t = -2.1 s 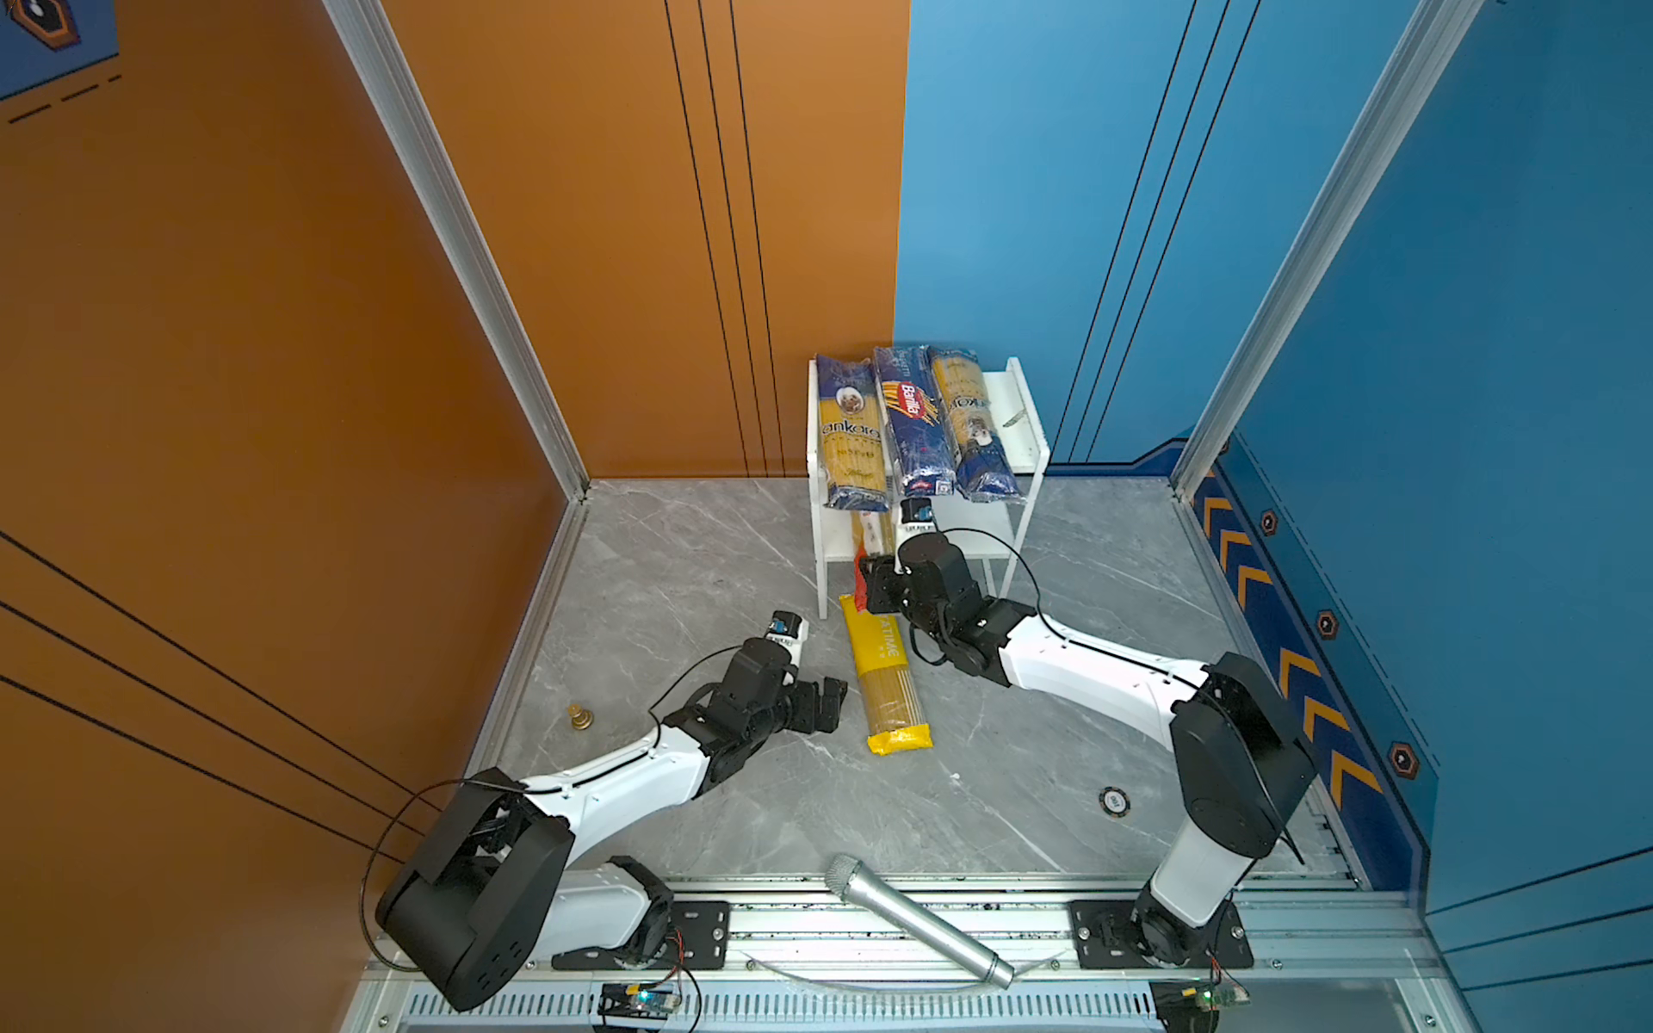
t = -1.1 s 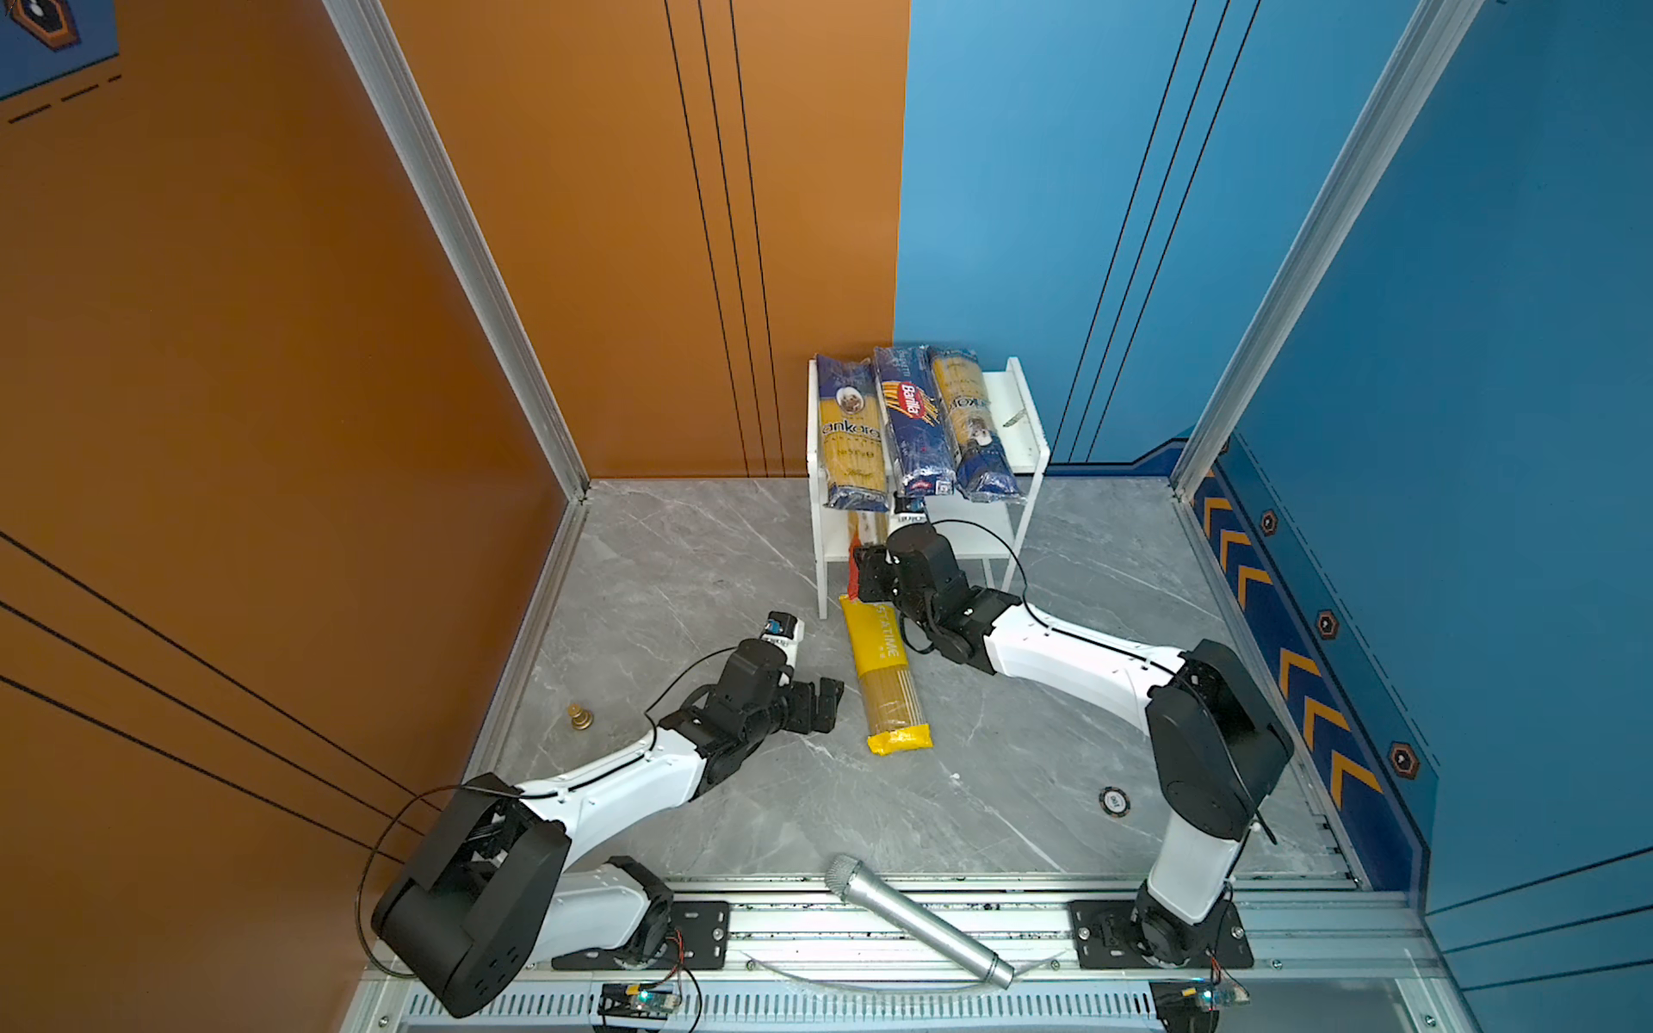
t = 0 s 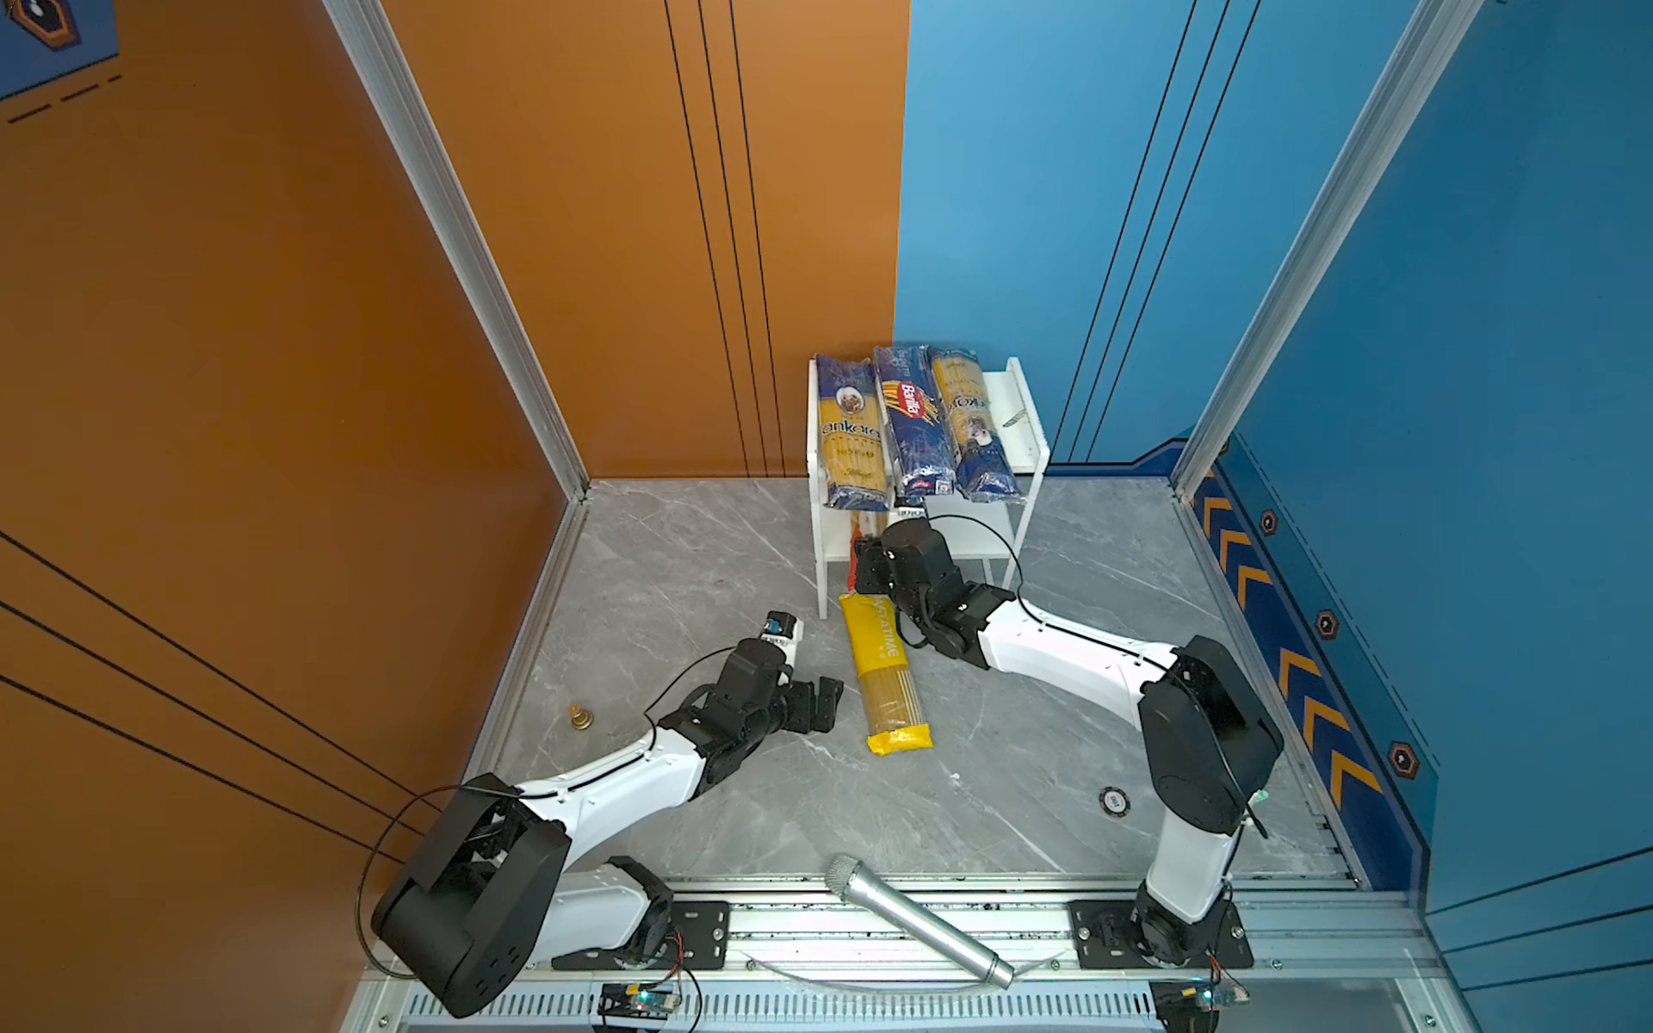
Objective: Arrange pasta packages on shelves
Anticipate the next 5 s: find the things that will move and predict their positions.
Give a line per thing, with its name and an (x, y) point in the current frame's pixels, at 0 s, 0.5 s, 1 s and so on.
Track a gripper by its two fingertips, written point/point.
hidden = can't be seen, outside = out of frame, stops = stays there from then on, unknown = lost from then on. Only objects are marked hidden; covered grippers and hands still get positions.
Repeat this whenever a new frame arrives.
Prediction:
robot's right gripper: (861, 539)/(878, 540) (862, 527)/(884, 529) (861, 526)/(885, 528) (857, 527)/(885, 529) (860, 531)/(892, 534) (868, 541)/(904, 542) (886, 567)/(925, 563) (898, 649)/(938, 638) (877, 702)/(919, 686) (870, 707)/(913, 692) (871, 703)/(905, 691)

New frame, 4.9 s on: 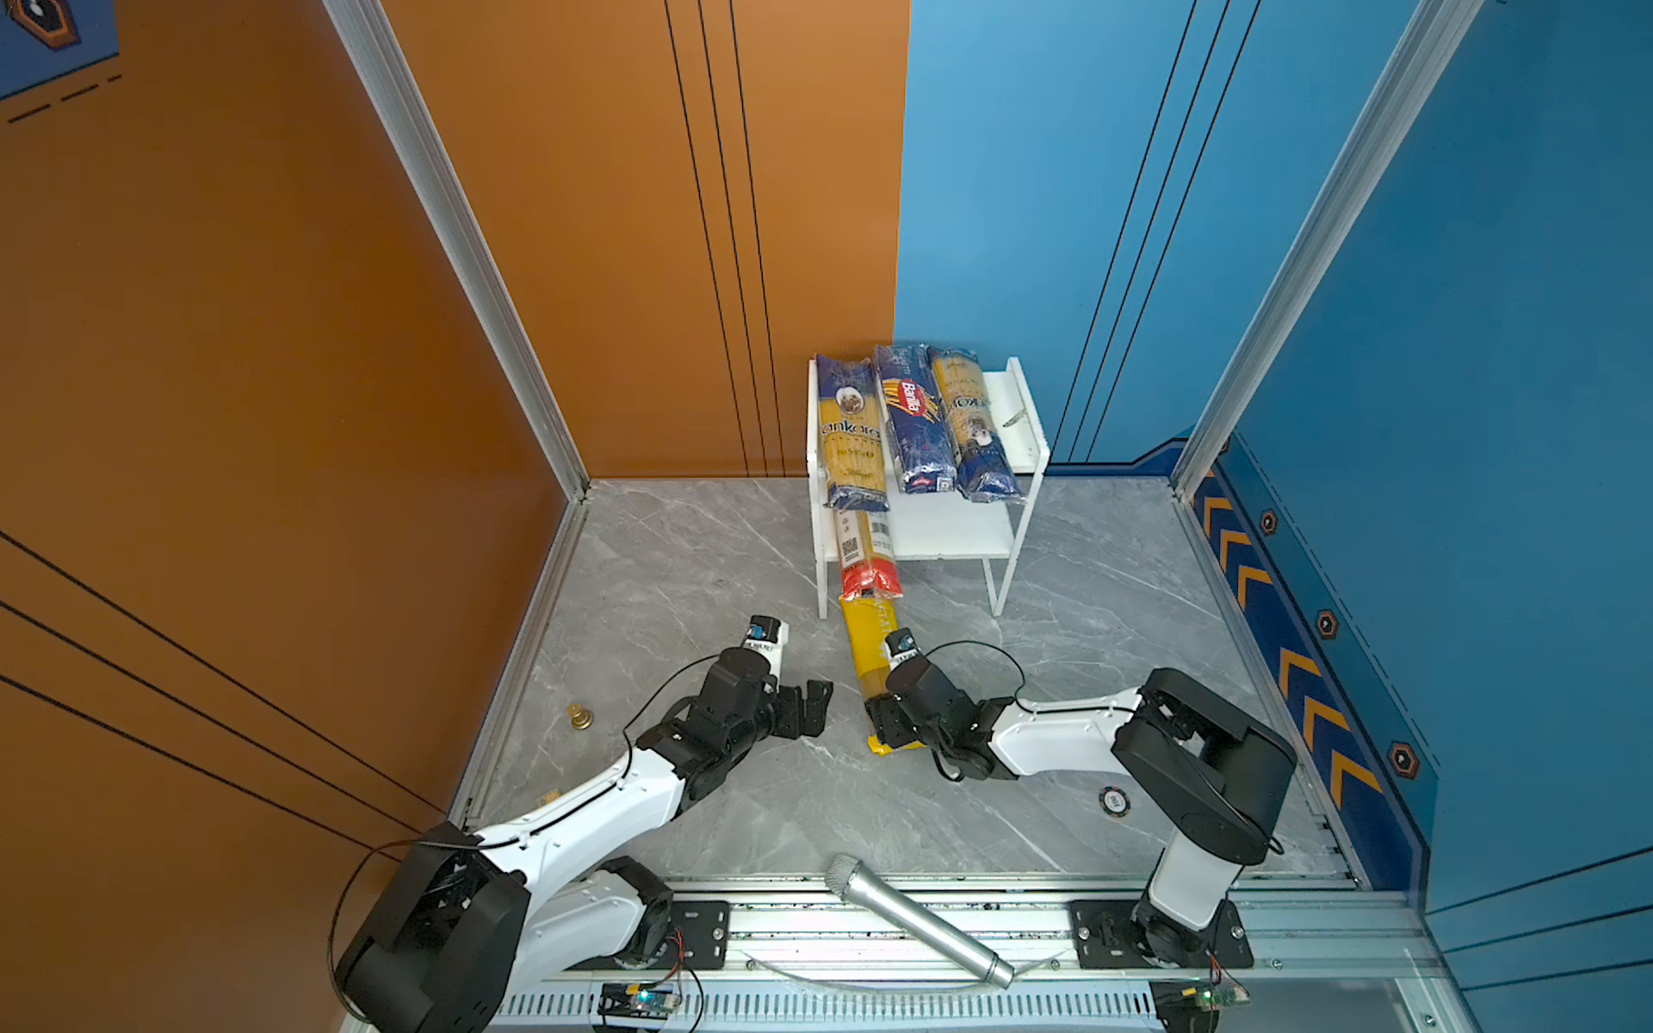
yellow spaghetti package: (883, 671) (888, 671) (910, 676) (932, 682) stops
robot's right gripper: (871, 705)/(909, 691) (877, 696)/(901, 689) (898, 692)/(919, 688) (936, 701)/(955, 698) (950, 708)/(967, 705) (948, 707)/(965, 705) (944, 716)/(977, 711) (941, 737)/(984, 723) (933, 733)/(976, 717) (934, 723)/(961, 714) (941, 721)/(966, 715)

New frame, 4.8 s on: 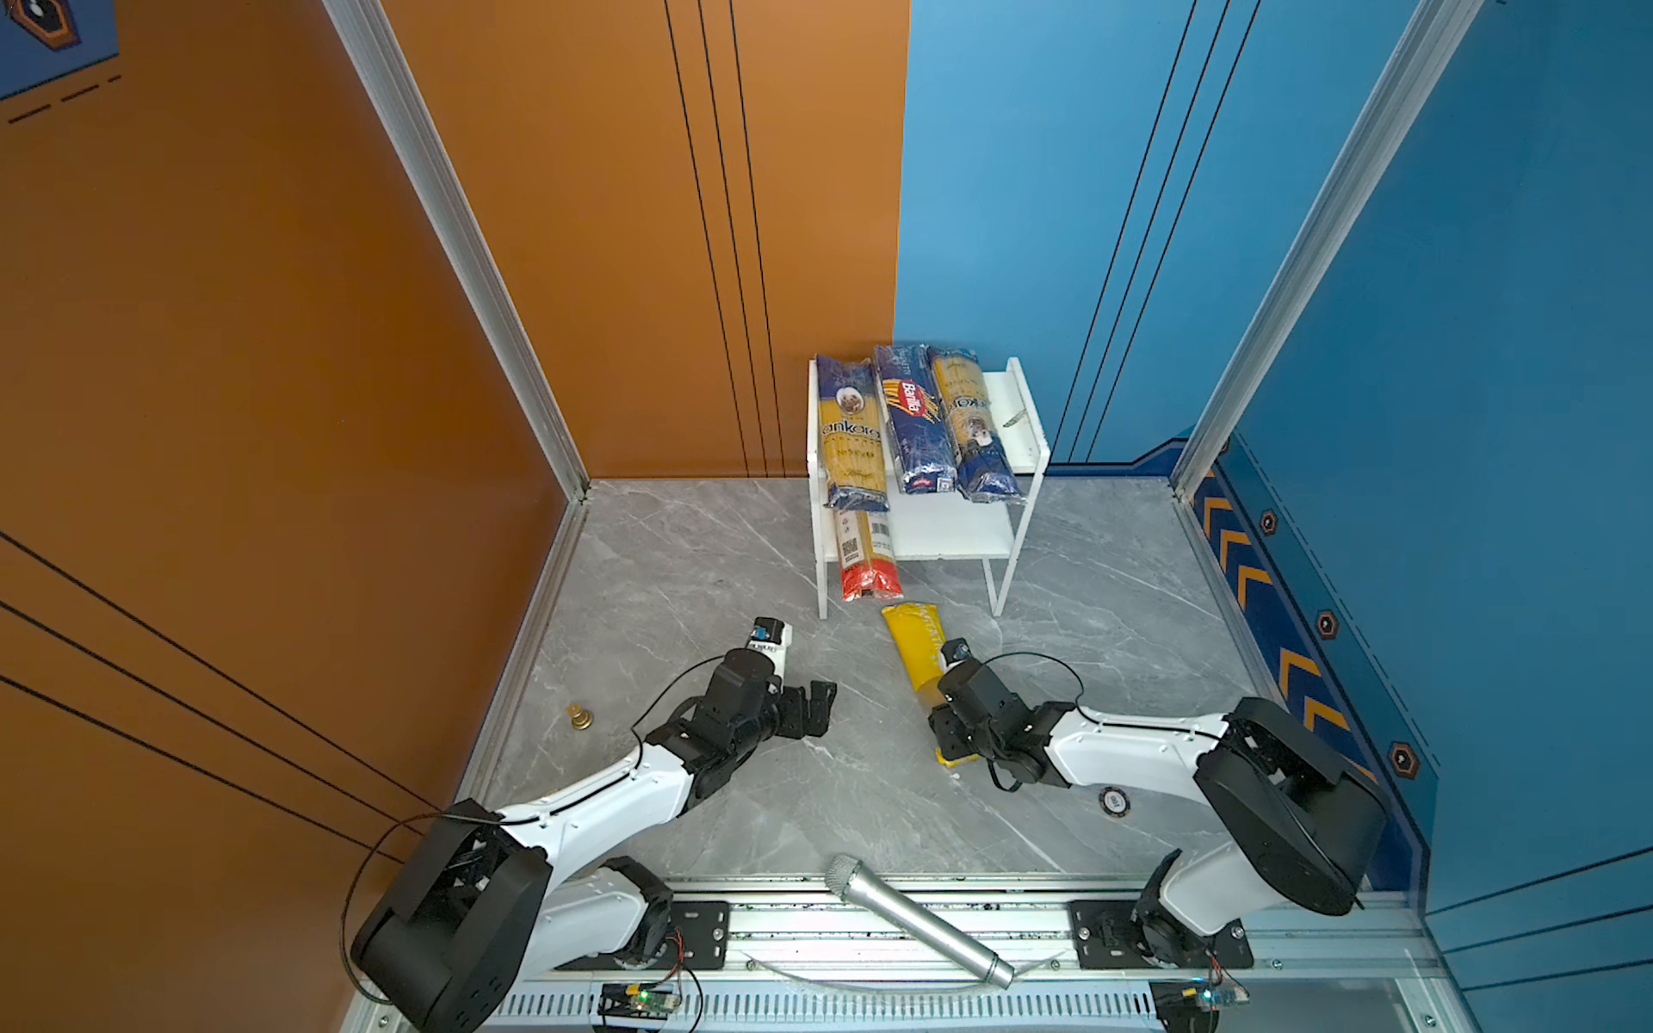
yellow spaghetti package: (932, 682) (952, 685) (974, 673) (992, 659) (995, 628) (983, 585) (974, 560) (965, 555) (955, 549) (947, 542) (943, 529)
robot's right gripper: (936, 721)/(961, 714) (952, 725)/(975, 720) (969, 722)/(991, 717) (996, 695)/(1019, 692) (995, 668)/(1019, 666) (979, 622)/(1003, 620) (966, 595)/(988, 593) (958, 579)/(982, 576) (950, 574)/(973, 572) (940, 573)/(962, 570) (936, 551)/(958, 549)

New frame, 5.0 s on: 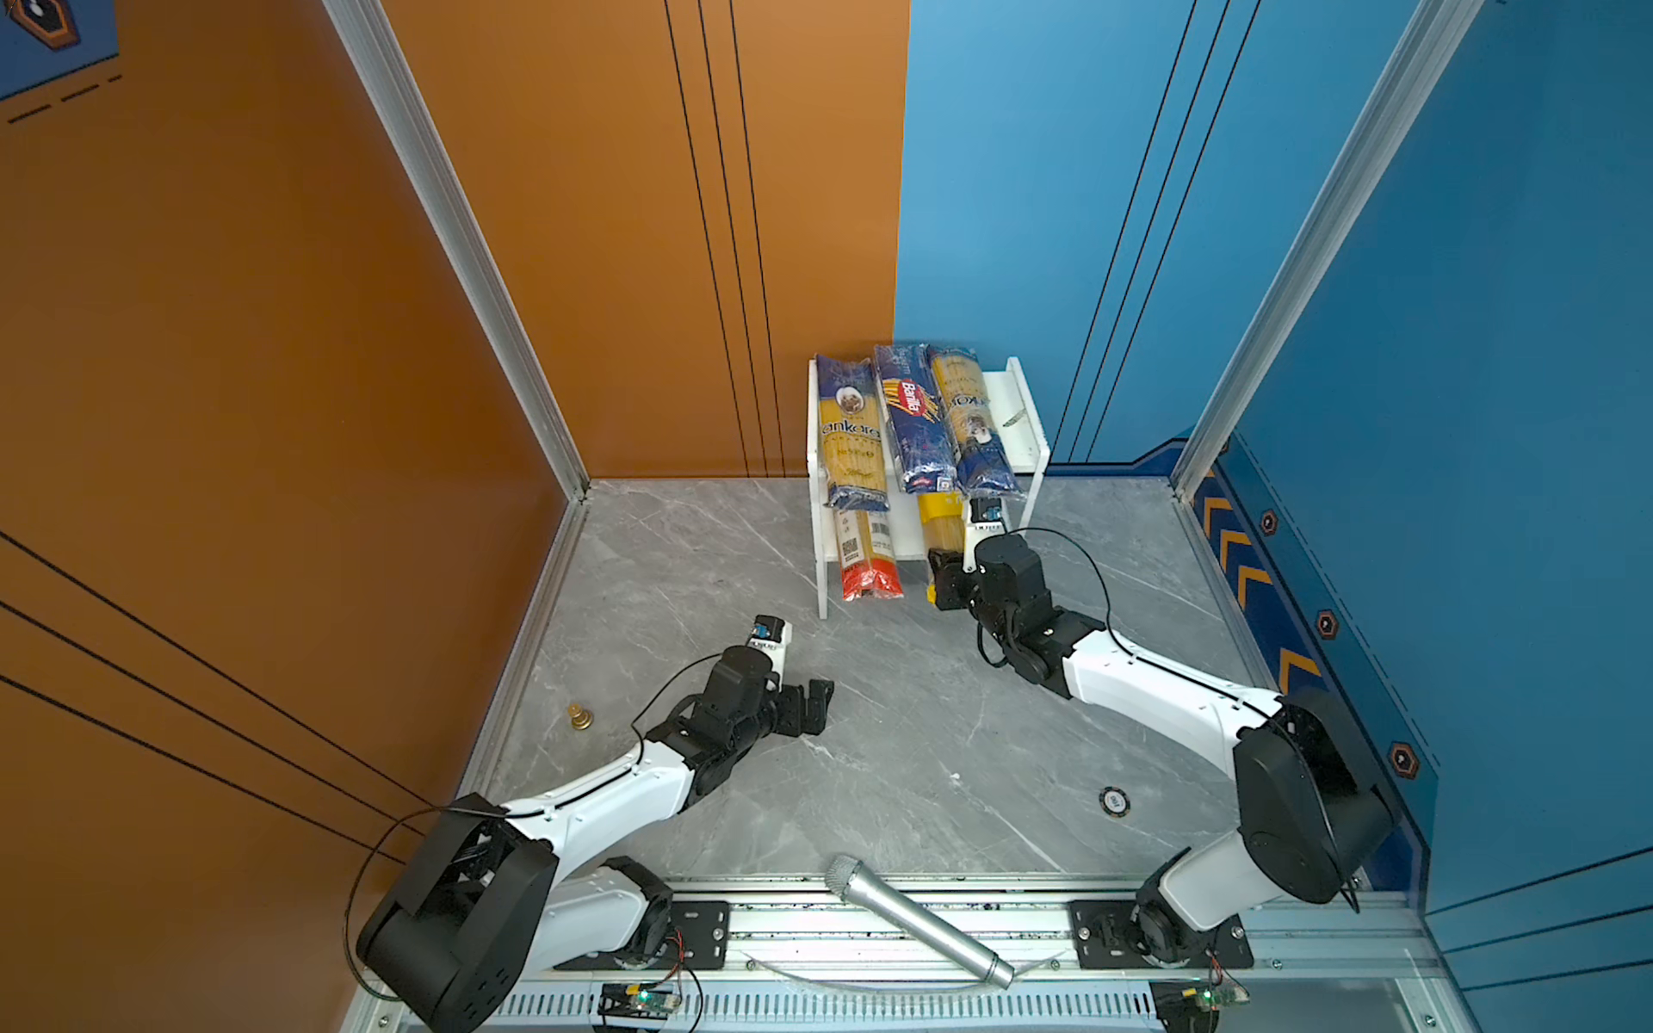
robot's left gripper: (774, 676)/(831, 687) (776, 670)/(833, 682) (776, 670)/(833, 682) (776, 670)/(833, 682) (776, 670)/(833, 682) (776, 670)/(833, 682) (775, 668)/(832, 680) (774, 667)/(832, 679) (773, 667)/(830, 681) (751, 642)/(812, 659) (697, 624)/(762, 634)
robot's right gripper: (936, 551)/(958, 549) (931, 544)/(954, 542) (936, 539)/(958, 538) (937, 537)/(959, 536) (935, 536)/(960, 536) (938, 521)/(968, 522) (935, 536)/(970, 534) (962, 573)/(1000, 563) (997, 639)/(1035, 623) (1057, 639)/(1099, 636) (1101, 639)/(1143, 647)

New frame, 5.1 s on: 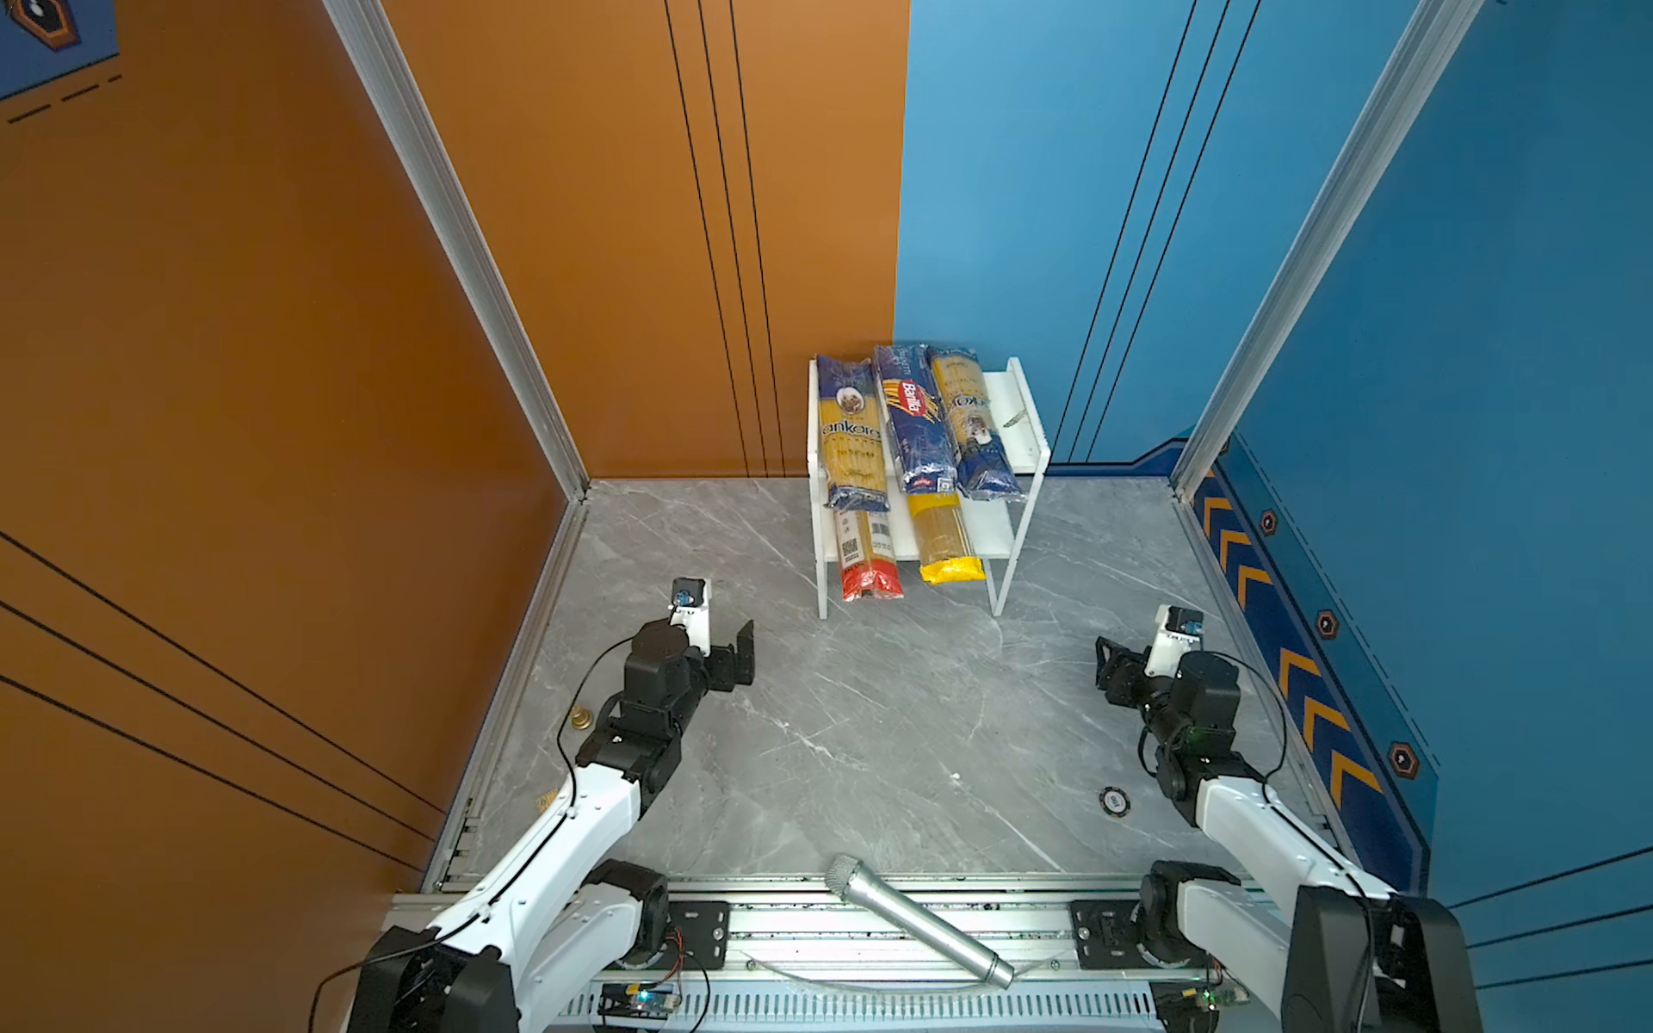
robot's left gripper: (684, 617)/(750, 625) (642, 637)/(706, 635) (649, 627)/(711, 626) stops
robot's right gripper: (1102, 642)/(1144, 650) (1100, 630)/(1141, 640) (1073, 620)/(1117, 623) (1072, 613)/(1126, 616) stops

